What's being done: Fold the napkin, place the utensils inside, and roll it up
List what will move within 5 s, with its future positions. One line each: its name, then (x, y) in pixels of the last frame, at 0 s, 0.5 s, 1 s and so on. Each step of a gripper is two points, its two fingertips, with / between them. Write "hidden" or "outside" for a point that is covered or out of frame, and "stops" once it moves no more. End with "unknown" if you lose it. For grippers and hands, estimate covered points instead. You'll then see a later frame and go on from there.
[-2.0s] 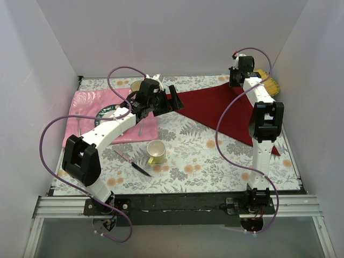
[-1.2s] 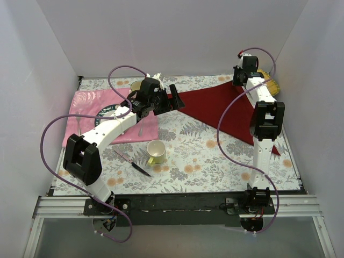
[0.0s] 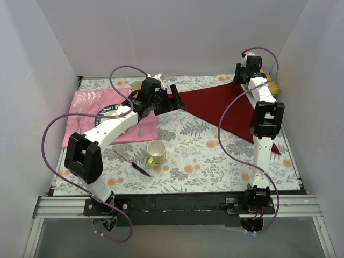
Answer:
robot's left gripper: (171, 110)/(185, 106) (179, 104)/(191, 100) (188, 102)/(192, 101) (179, 101)/(183, 100) (177, 99)/(181, 98) (173, 95)/(177, 94) (169, 92)/(173, 91) (189, 95)/(193, 93) (196, 115)/(200, 114) (203, 107)/(208, 106) (196, 113)/(200, 112)
robot's right gripper: (234, 79)/(240, 79) (233, 89)/(243, 91) (236, 114)/(243, 116) (260, 139)/(266, 143) (266, 143)/(272, 147) (268, 141)/(274, 145) (266, 145)/(272, 149) (224, 114)/(229, 115) (221, 125)/(225, 126) (223, 124)/(228, 125) (238, 131)/(243, 132)

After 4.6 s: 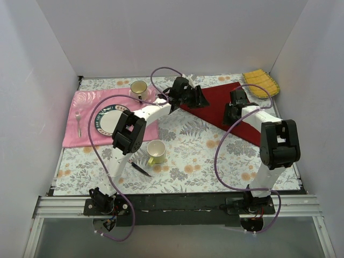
table knife: (133, 163) (133, 163) (133, 163) (133, 163) (133, 163) (133, 164) (133, 164) (129, 162) (122, 156) (128, 130) (147, 118)
robot's left gripper: (205, 106)/(209, 105) (195, 112)/(199, 111) (191, 95)/(201, 93) (124, 134)/(140, 124) (112, 168)/(124, 159) (117, 162)/(125, 153) (120, 163)/(124, 158) (120, 163)/(120, 163) (109, 154)/(110, 154) (122, 106)/(122, 106) (174, 104)/(174, 104)
robot's right gripper: (224, 123)/(229, 124) (239, 131)/(244, 133) (225, 120)/(235, 121) (217, 123)/(227, 122) (217, 126)/(227, 125) (218, 129)/(227, 128) (217, 130)/(227, 129) (217, 130)/(227, 129) (217, 131)/(227, 130) (216, 131)/(226, 129) (226, 121)/(238, 121)

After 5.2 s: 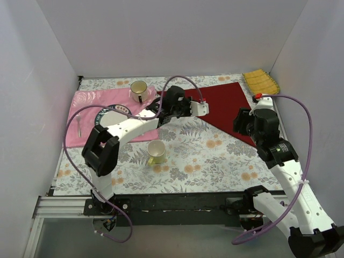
robot's left gripper: (191, 107)/(191, 107) (217, 123)/(216, 123) (218, 126)/(218, 126) (222, 120)/(221, 120) (224, 122)/(224, 122) (225, 123)/(224, 123) (224, 124)/(223, 125) (228, 117)/(223, 128) (231, 95)/(231, 113) (187, 77)/(201, 85) (141, 86)/(157, 80)
robot's right gripper: (234, 119)/(246, 120) (244, 118)/(257, 120) (246, 119)/(260, 121) (246, 119)/(260, 121) (245, 119)/(260, 121) (245, 119)/(259, 121) (245, 119)/(259, 121) (244, 120)/(259, 122) (243, 115)/(257, 117) (226, 112)/(239, 112) (180, 91)/(191, 87)

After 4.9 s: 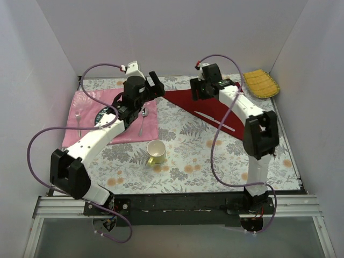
robot's left gripper: (147, 90)/(163, 85) (143, 94)/(158, 88) (149, 98)/(155, 89) (159, 96)/(163, 90) (160, 99)/(162, 94) (159, 100)/(162, 95) (160, 96)/(161, 94) (164, 88)/(164, 88) (163, 97)/(166, 92) (157, 95)/(159, 91) (161, 94)/(162, 92)
robot's right gripper: (192, 98)/(204, 95) (170, 96)/(178, 92) (178, 104)/(187, 102) (201, 83)/(211, 82) (207, 91)/(217, 91) (217, 88)/(227, 88) (219, 89)/(230, 88) (219, 91)/(230, 91) (222, 91)/(233, 91) stops

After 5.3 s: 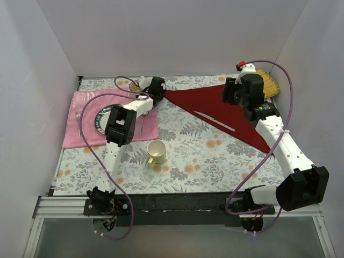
dark red napkin: (224, 110) (228, 112) (230, 113) stops
robot's left gripper: (163, 91)/(163, 91) (194, 91)/(194, 91) (221, 109)/(221, 109) (222, 113)/(222, 113) (223, 116)/(223, 116) (220, 118)/(229, 117) (186, 102)/(195, 97) (177, 115)/(186, 113) (178, 123)/(188, 122) (178, 121)/(188, 119) (178, 120)/(188, 118)
robot's right gripper: (223, 92)/(233, 92) (233, 97)/(244, 99) (244, 95)/(256, 97) (246, 95)/(258, 98) (245, 98)/(257, 100) (241, 100)/(253, 102) (235, 101)/(246, 104) (260, 147)/(267, 156) (268, 153)/(272, 162) (270, 148)/(273, 155) (270, 151)/(270, 151)

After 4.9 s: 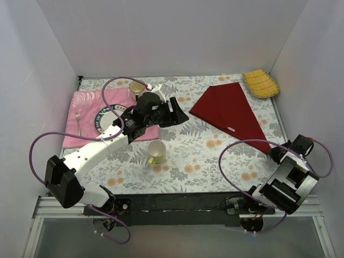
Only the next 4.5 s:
dark red napkin: (231, 113) (226, 109) (223, 107) (222, 106) (221, 106) (220, 105) stops
robot's left gripper: (178, 121)/(188, 119) (175, 122)/(184, 119) (172, 119)/(181, 116) (171, 120)/(181, 117) (171, 121)/(180, 118) (171, 121)/(180, 118) (171, 121)/(180, 118) (172, 120)/(181, 117) (189, 118)/(195, 117) (198, 108)/(200, 108)
robot's right gripper: (270, 152)/(270, 152) (246, 115)/(246, 115) (218, 108)/(218, 108) (209, 105)/(209, 105) (202, 106)/(202, 106) (199, 107)/(199, 107) (196, 107)/(196, 107) (186, 94)/(194, 93) (224, 120)/(228, 120) (218, 120)/(220, 120)

